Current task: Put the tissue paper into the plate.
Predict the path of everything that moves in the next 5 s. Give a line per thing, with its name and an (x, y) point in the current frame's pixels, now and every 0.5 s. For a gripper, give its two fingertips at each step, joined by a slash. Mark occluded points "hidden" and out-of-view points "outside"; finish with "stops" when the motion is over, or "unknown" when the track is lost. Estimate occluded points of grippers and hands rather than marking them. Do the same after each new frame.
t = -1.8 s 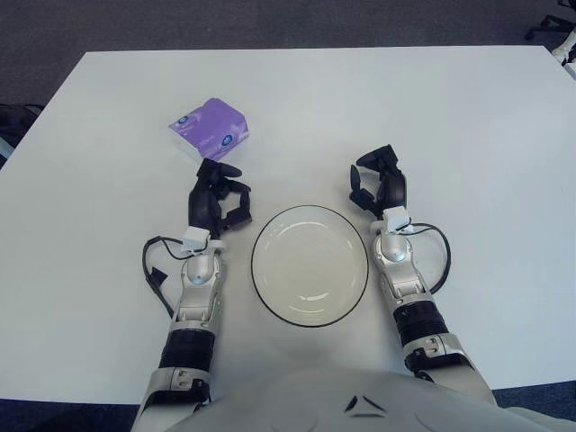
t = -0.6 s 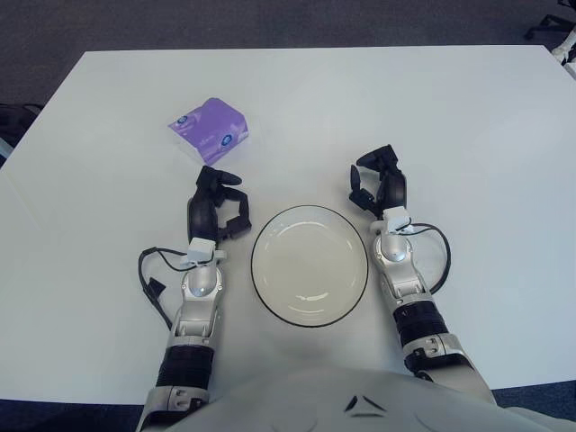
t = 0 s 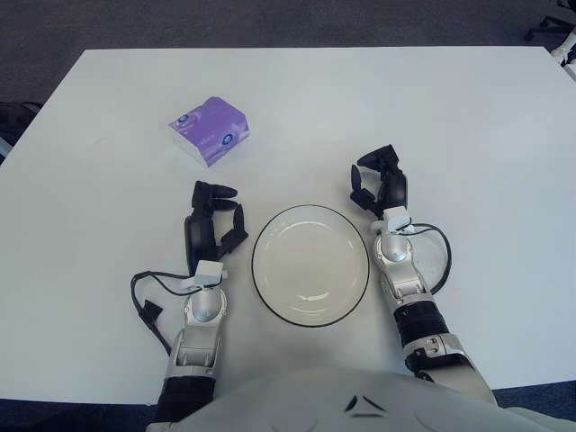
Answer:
left gripper: (239, 203)/(237, 193) (242, 203)/(224, 166) (242, 181)/(203, 129) (241, 161)/(186, 97) (239, 149)/(185, 85) (239, 136)/(191, 73) (240, 123)/(197, 61) (236, 130)/(206, 72) (234, 135)/(213, 85) (233, 140)/(216, 95) (231, 144)/(218, 97)

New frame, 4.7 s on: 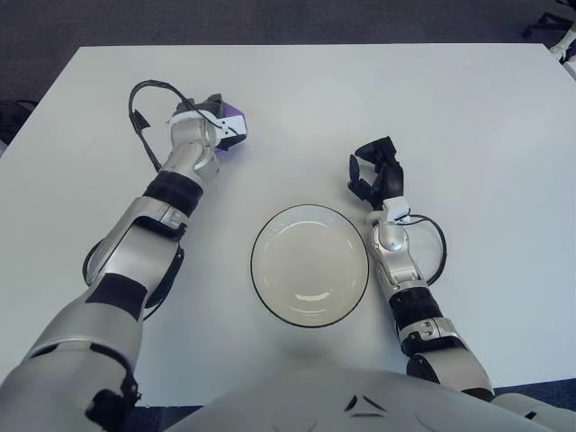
purple tissue pack: (209, 131) (210, 131) (212, 131) (211, 132) (211, 132) (209, 130) (205, 126) (203, 122) (215, 124) (235, 128) (246, 125)
left gripper: (233, 143)/(217, 98) (229, 145)/(219, 96) (225, 147)/(221, 95) (225, 144)/(221, 96) (225, 142)/(221, 98) (223, 136)/(215, 98) (220, 126)/(205, 96) (216, 117)/(195, 93) (220, 117)/(198, 99) (236, 126)/(216, 106) (245, 131)/(223, 98)

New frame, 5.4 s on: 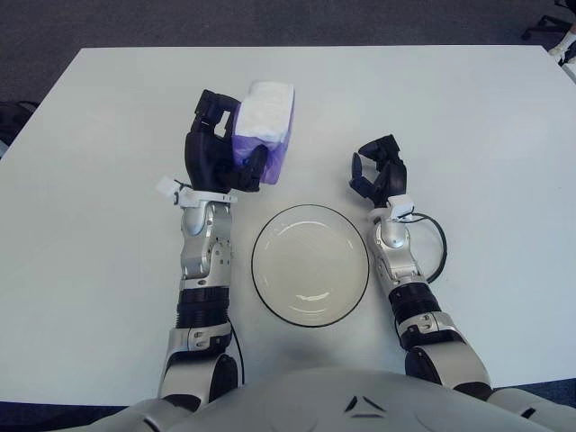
purple tissue pack: (264, 132) (289, 154) (308, 199) (312, 230) (313, 235) (317, 238) (326, 245) (326, 259) stops
left gripper: (262, 146)/(241, 105) (284, 184)/(283, 137) (298, 228)/(319, 188) (300, 254)/(333, 228) (302, 259)/(338, 242) (307, 261)/(344, 235) (319, 261)/(361, 202) (319, 264)/(368, 182) (314, 265)/(366, 180) (310, 254)/(354, 166) (295, 224)/(322, 149)

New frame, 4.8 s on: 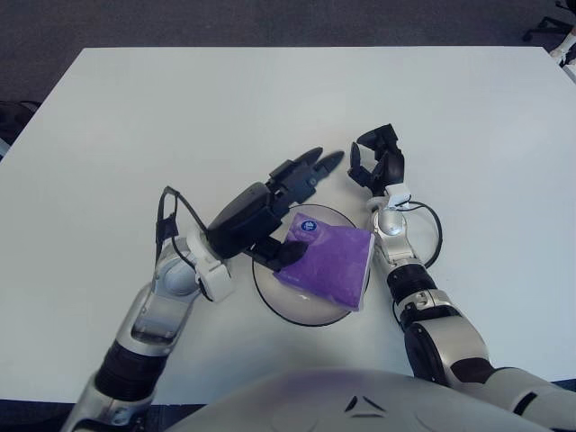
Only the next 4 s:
left gripper: (308, 244)/(343, 152) (275, 193)/(291, 145) (246, 165)/(248, 144) (230, 171)/(229, 152) (221, 177)/(219, 161) (227, 193)/(224, 178) (230, 202)/(228, 187) (239, 203)/(237, 188) (243, 202)/(240, 188)
right gripper: (354, 142)/(357, 140) (354, 142)/(358, 140) (355, 142)/(358, 140) (356, 142)/(359, 140) (357, 140)/(360, 139) (364, 140)/(366, 139) (369, 143)/(372, 141) (369, 146)/(373, 143) (368, 149)/(370, 145)

